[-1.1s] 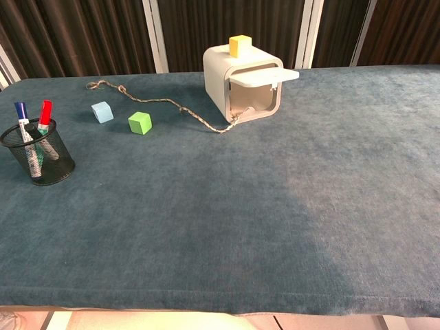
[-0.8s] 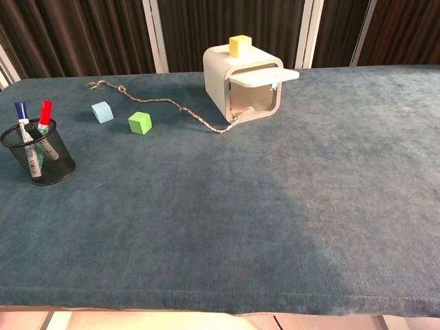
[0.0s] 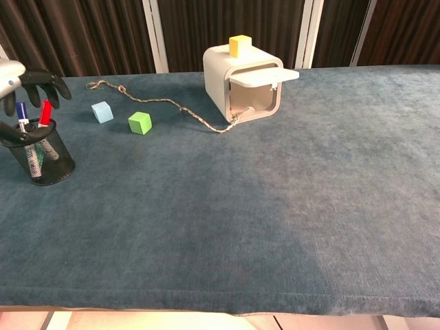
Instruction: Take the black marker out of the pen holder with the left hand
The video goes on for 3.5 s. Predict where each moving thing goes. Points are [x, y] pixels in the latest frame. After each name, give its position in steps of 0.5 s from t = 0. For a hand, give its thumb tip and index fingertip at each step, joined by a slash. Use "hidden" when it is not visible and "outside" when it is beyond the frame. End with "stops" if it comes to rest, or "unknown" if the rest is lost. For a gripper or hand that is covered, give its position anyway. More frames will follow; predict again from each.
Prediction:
black marker: [42, 142] [42, 142] [42, 142] [40, 129] [58, 81] [134, 104] [155, 151] [154, 157]
left robot hand: [48, 131]/[69, 98] [45, 139]/[58, 118] [34, 135]/[42, 127] [32, 114]/[39, 112] [46, 67]/[55, 73] [136, 95]/[146, 84] [159, 133]/[177, 82] outside

